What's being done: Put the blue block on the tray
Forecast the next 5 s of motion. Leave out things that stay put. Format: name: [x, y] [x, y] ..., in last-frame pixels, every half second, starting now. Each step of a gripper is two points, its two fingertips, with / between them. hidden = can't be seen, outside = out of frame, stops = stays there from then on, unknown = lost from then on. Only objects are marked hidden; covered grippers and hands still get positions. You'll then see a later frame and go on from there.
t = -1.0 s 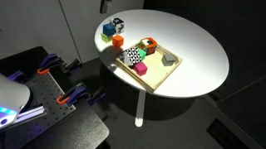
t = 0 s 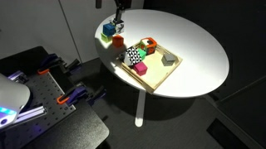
gripper: [116, 20]/[98, 8] [125, 20]/[109, 11] [127, 21]/[111, 13] [126, 22]/[111, 14] [124, 24]/[109, 17] [122, 23]/[108, 17] [121, 22]/[109, 17] [118, 22]/[107, 17] [114, 26]/[104, 20] [112, 29]/[102, 23] [111, 30]/[105, 27]

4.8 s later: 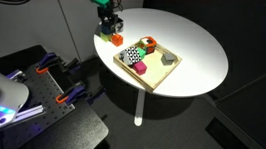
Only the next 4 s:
blue block: [107, 28] [110, 27] [117, 28] [126, 33] [136, 48] [143, 61] [148, 70] [150, 74] [150, 74]
gripper: [111, 30]/[103, 26] [113, 30]/[107, 26] [121, 28]/[115, 24] [130, 36]/[123, 31] [139, 48]/[133, 42] [142, 47]/[131, 38] [129, 35]/[118, 25] [121, 25]/[109, 14] [123, 19]/[111, 9]

